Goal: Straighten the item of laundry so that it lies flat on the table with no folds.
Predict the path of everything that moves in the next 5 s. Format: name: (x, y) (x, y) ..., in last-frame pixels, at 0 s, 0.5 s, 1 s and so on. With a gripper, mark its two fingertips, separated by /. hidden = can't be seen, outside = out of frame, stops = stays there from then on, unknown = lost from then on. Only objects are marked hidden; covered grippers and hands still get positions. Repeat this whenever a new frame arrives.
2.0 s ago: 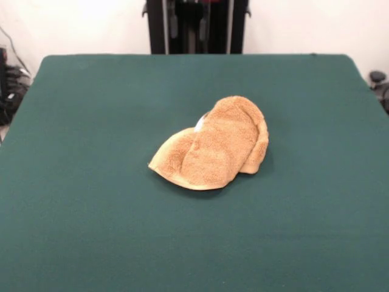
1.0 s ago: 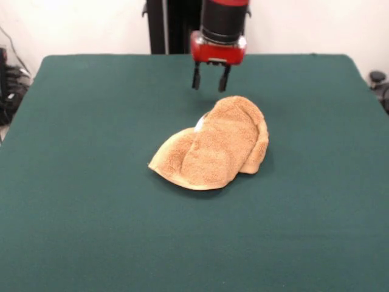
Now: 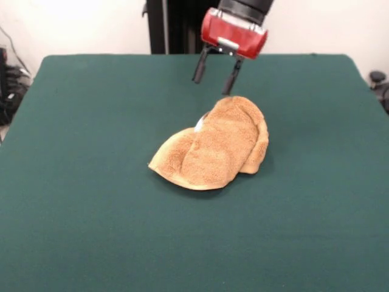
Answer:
orange towel: (214, 146) (214, 146) (214, 146) (214, 146) (233, 150) (248, 151) (250, 150) (244, 154) (241, 155) (241, 156) (240, 160)
red gripper with black fingers: (196, 82)/(225, 95) (183, 72)/(215, 85) (171, 87)/(203, 99) (162, 120)/(193, 127) (192, 137)/(223, 142) (217, 142)/(250, 144) (221, 138)/(256, 138) (222, 135)/(258, 135) (225, 140)/(260, 139) (228, 151)/(259, 149) (225, 162)/(257, 159)

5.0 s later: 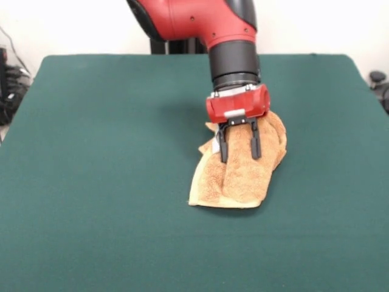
orange towel: (240, 160) (241, 161) (241, 158) (239, 143) (234, 113) (221, 102) (211, 99) (217, 96) (212, 99) (202, 92) (177, 86)
red gripper with black fingers: (224, 162)/(257, 159) (235, 158)/(253, 162) (234, 155)/(251, 161) (230, 137)/(245, 144) (221, 105)/(234, 113) (204, 92)/(216, 101) (193, 88)/(204, 98) (201, 86)/(211, 96) (194, 89)/(208, 97) (183, 75)/(200, 83) (151, 64)/(169, 73)

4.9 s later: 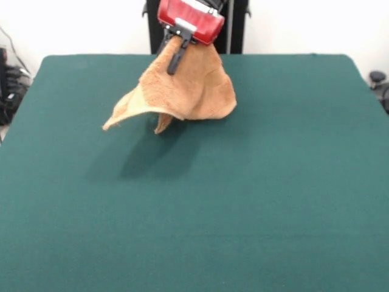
orange towel: (179, 87) (160, 79) (149, 73) (137, 78) (126, 98) (121, 111) (120, 113) (121, 148) (122, 161) (122, 161) (123, 165)
red gripper with black fingers: (153, 65)/(170, 74) (137, 50)/(155, 60) (126, 42)/(144, 53) (111, 46)/(130, 57) (99, 62)/(117, 75) (94, 75)/(111, 89) (92, 77)/(109, 91) (85, 76)/(111, 95) (86, 83)/(118, 101) (96, 109)/(129, 120) (110, 140)/(142, 141)

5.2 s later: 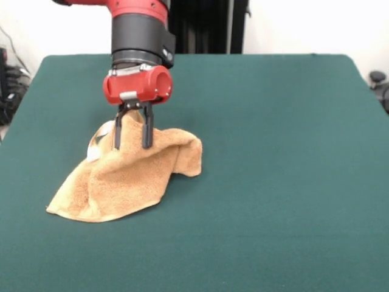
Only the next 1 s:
orange towel: (123, 167) (132, 169) (140, 170)
red gripper with black fingers: (117, 149)/(147, 148) (137, 156)/(163, 153) (153, 159)/(174, 155)

